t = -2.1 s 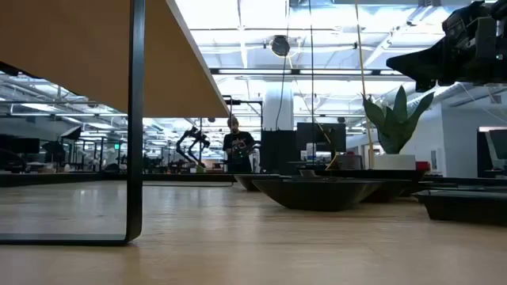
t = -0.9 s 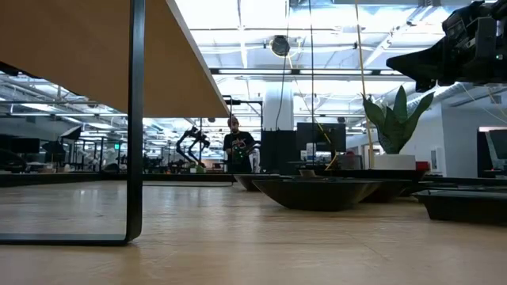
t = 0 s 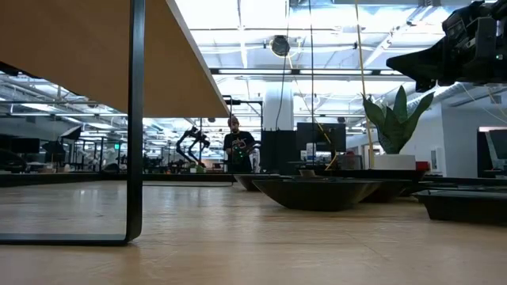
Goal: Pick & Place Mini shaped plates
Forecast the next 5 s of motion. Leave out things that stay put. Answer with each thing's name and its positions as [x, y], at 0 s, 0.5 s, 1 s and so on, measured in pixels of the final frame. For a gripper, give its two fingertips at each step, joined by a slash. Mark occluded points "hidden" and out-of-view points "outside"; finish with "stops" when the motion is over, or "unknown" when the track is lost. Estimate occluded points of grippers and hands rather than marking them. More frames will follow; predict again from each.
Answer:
robot's right gripper: [391, 73]/[391, 73] [391, 73]/[391, 73] [391, 72]/[391, 73] [391, 72]/[391, 72] [391, 72]/[391, 72] [391, 72]/[391, 72] [391, 72]/[391, 73] [391, 72]/[391, 73] [394, 43]/[394, 43] [393, 52]/[393, 53] [379, 62]/[379, 74]

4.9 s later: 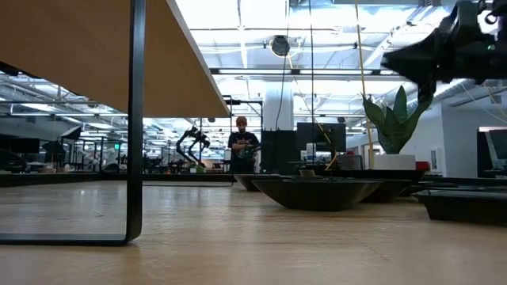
black mini plate: [396, 180] [396, 180] [396, 180] [396, 180] [396, 180] [387, 169] [379, 158] [337, 62] [330, 28] [297, 22] [286, 27]
robot's left gripper: [126, 71]/[99, 47] [126, 70]/[99, 47] [126, 70]/[99, 47] [126, 70]/[99, 47] [126, 70]/[99, 47] [126, 70]/[99, 47] [126, 70]/[99, 47] [126, 70]/[99, 47] [129, 40]/[102, 18] [129, 32]/[104, 5] [143, 60]/[131, 35]
robot's right gripper: [385, 55]/[384, 63] [382, 99]/[397, 106] [410, 139]/[433, 141] [409, 167]/[429, 169] [401, 168]/[414, 171] [405, 169]/[409, 170] [386, 142]/[386, 142] [346, 57]/[346, 57] [334, 31]/[334, 31] [303, 12]/[303, 12] [300, 27]/[300, 27]

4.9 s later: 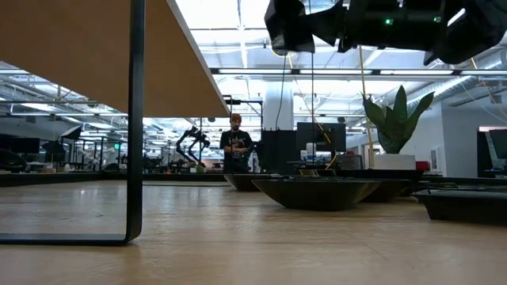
black mini plate: [288, 25] [280, 36] [263, 32] [264, 31] [259, 29] [219, 17] hidden hidden hidden hidden hidden
robot's left gripper: [138, 54]/[123, 27] [181, 50]/[186, 34] [230, 35]/[247, 39] [241, 35]/[259, 32] [251, 33]/[252, 33] [221, 14]/[222, 13] [164, 46]/[164, 46] [152, 79]/[152, 79] [146, 95]/[147, 94] [142, 96]/[150, 94] [149, 39]/[157, 31]
robot's right gripper: [299, 21]/[299, 21] [289, 27]/[289, 27] [279, 19]/[279, 19] [278, 19]/[278, 19] [274, 12]/[274, 12] [278, 26]/[294, 22] [305, 23]/[322, 18] [309, 27]/[324, 24] [309, 28]/[324, 25] stops

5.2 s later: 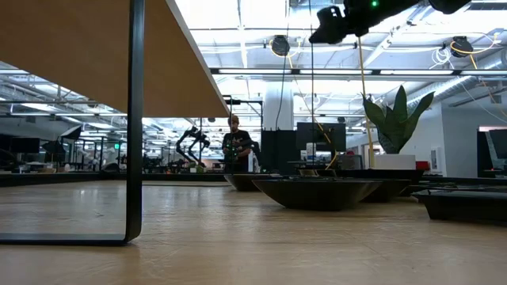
black mini plate: [354, 178] [354, 178] [354, 178] [354, 178] [354, 178] [354, 178] [354, 178] [316, 118] [289, 42] [257, 15] [241, 13]
robot's left gripper: [136, 27]/[143, 16] [144, 28]/[136, 11] [155, 25]/[147, 7] [156, 27]/[149, 10] [156, 28]/[149, 10] [156, 28]/[149, 10] [156, 28]/[149, 10] [161, 35]/[155, 18] [203, 37]/[201, 21] [231, 23]/[236, 11] [229, 22]/[236, 9]
robot's right gripper: [315, 39]/[330, 34] [322, 85]/[335, 89] [353, 137]/[367, 140] [357, 161]/[371, 162] [353, 161]/[362, 163] [362, 171]/[369, 172] [359, 168]/[360, 169] [328, 101]/[328, 101] [307, 25]/[307, 25] outside [258, 1]/[258, 1]

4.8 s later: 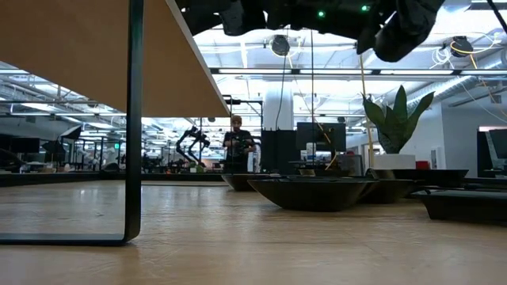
black mini plate: [242, 12] [239, 16] [224, 13] [198, 17] hidden hidden hidden hidden hidden hidden hidden
robot's left gripper: [231, 21]/[236, 8] [223, 26]/[229, 19] [221, 7]/[221, 7] [187, 17]/[187, 17] [154, 49]/[154, 49] [155, 76]/[155, 75] [149, 74]/[153, 70] [163, 61]/[168, 61] [161, 76]/[164, 76] [179, 35]/[182, 32] [164, 7]/[164, 2]
robot's right gripper: [261, 0]/[261, 0] [261, 2]/[261, 2] [255, 8]/[259, 8] [275, 34]/[288, 29] [301, 29]/[307, 35] [302, 30]/[308, 35] [303, 30]/[308, 36] [303, 31]/[308, 36] [303, 32]/[309, 37] [306, 42]/[312, 46] [325, 87]/[335, 89]

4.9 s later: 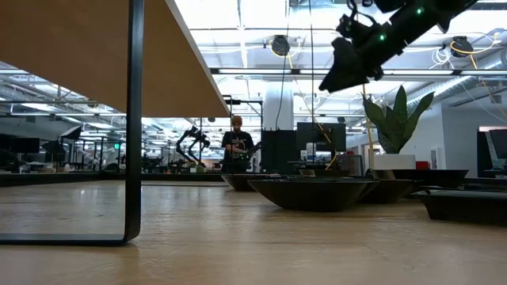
black mini plate: [323, 176] [323, 176] [323, 176] [323, 176] [320, 157] [294, 72] [268, 16] [260, 8] [260, 6] [254, 5] [235, 6]
robot's left gripper: [165, 6]/[166, 0] [165, 35]/[164, 31] [170, 44]/[169, 40] [170, 45]/[170, 42] [170, 46]/[170, 42] [197, 44]/[201, 28] [237, 14]/[244, 2] [241, 13]/[247, 3] [242, 12]/[247, 3] [248, 15]/[252, 8] [237, 1]/[237, 1]
robot's right gripper: [324, 84]/[333, 87] [336, 133]/[347, 135] [333, 163]/[345, 165] [337, 166]/[342, 167] [335, 157]/[335, 157] [305, 52]/[305, 52] outside outside outside outside [271, 18]/[280, 18]

